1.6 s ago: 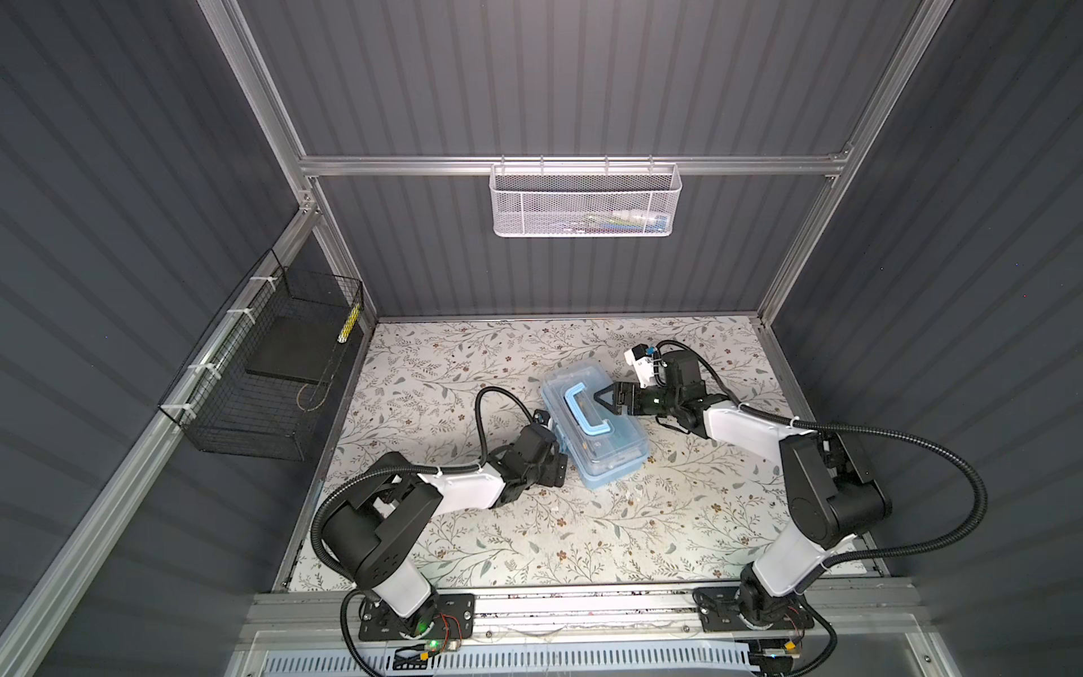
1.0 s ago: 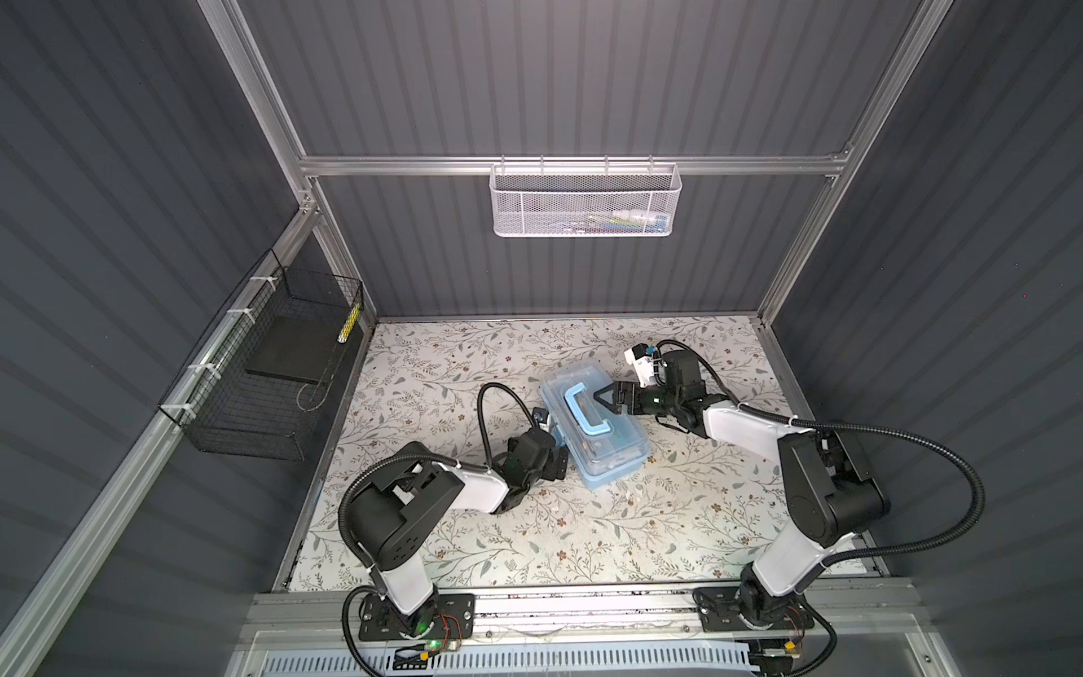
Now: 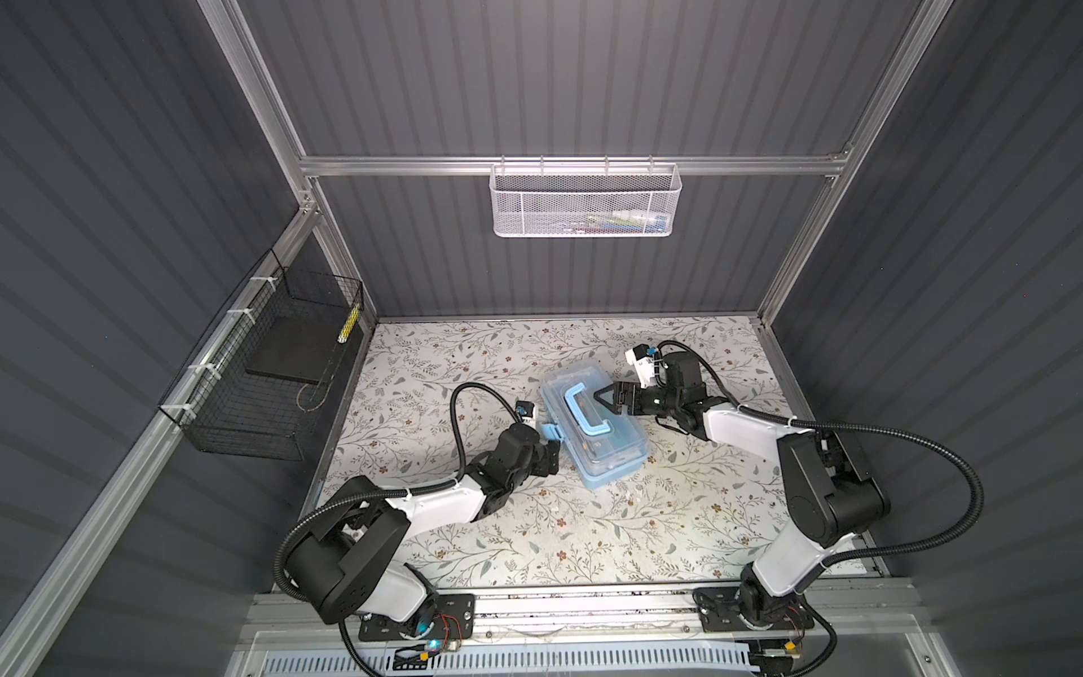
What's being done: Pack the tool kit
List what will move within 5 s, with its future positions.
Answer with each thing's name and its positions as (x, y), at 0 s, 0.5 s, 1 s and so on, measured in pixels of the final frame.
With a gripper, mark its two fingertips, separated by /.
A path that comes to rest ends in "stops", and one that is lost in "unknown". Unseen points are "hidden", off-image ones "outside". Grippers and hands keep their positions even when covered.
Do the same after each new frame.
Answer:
robot's left gripper: (524, 439)/(557, 443) (534, 448)/(554, 447) (542, 452)/(571, 460) (534, 443)/(565, 450) (527, 430)/(553, 433) (524, 431)/(549, 433) (516, 446)/(546, 451) (533, 444)/(562, 451) (542, 449)/(573, 457) (536, 441)/(568, 449) (517, 431)/(548, 435)

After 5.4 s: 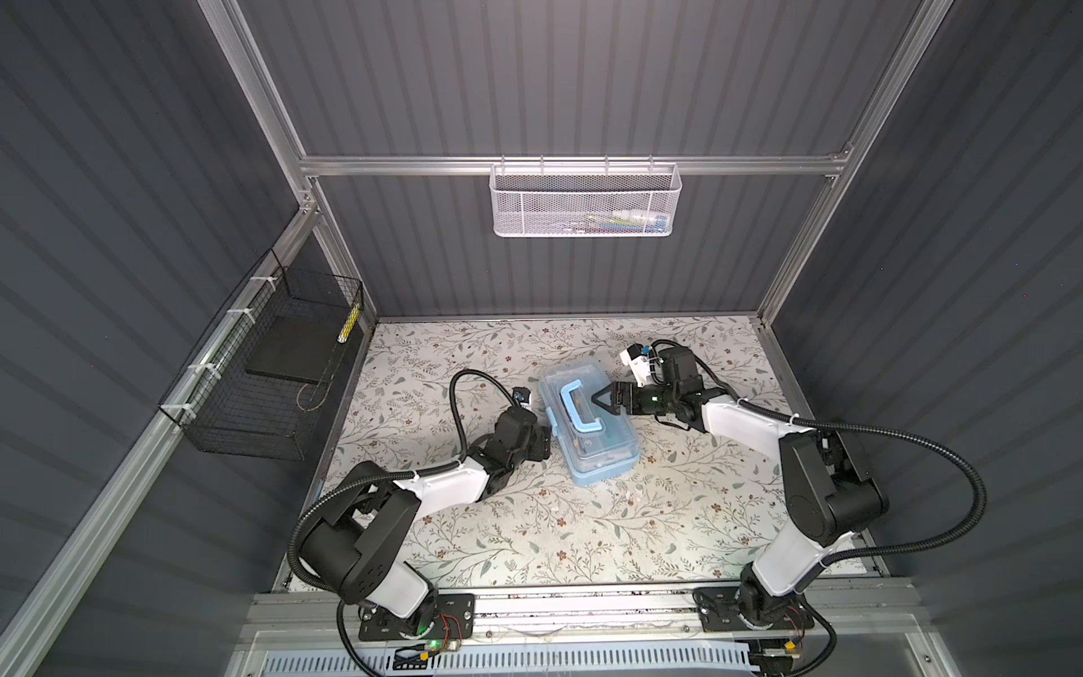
robot's left gripper: (520, 427)/(550, 431) (532, 436)/(553, 437) (532, 430)/(550, 429) (534, 426)/(551, 423) (540, 428)/(554, 423) (552, 422)/(562, 418) (551, 425)/(564, 420) (547, 439)/(564, 434) (542, 437)/(559, 432) (539, 436)/(557, 431) (556, 436)/(562, 435)

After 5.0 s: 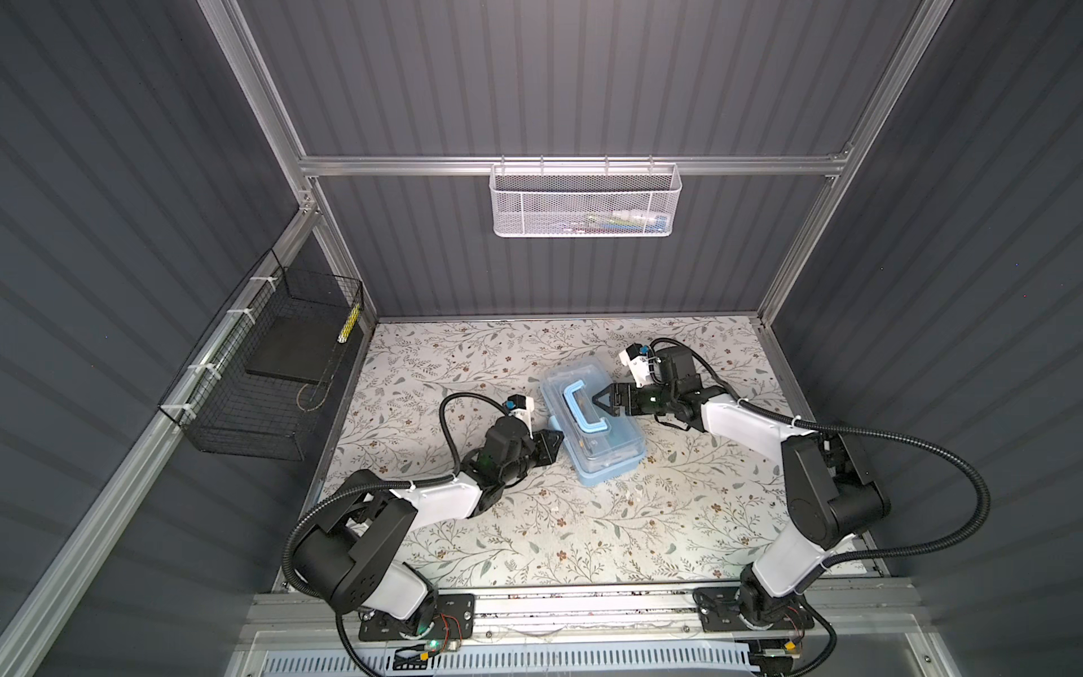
robot's left gripper: (556, 436)/(562, 435) (564, 432)/(565, 432) (538, 410)/(539, 410) (542, 438)/(542, 438) (548, 438)/(549, 438) (556, 433)/(556, 433) (563, 423)/(563, 423) (560, 422)/(560, 422) (486, 415)/(504, 413) (402, 435)/(445, 426) (422, 421)/(461, 419)
robot's right gripper: (592, 401)/(616, 400) (592, 401)/(615, 400) (592, 401)/(615, 400) (591, 401)/(615, 400) (591, 401)/(615, 400) (591, 401)/(615, 399) (590, 400)/(614, 399) (590, 400)/(615, 398) (607, 401)/(635, 402) (721, 395)/(765, 409) (705, 413)/(748, 419)

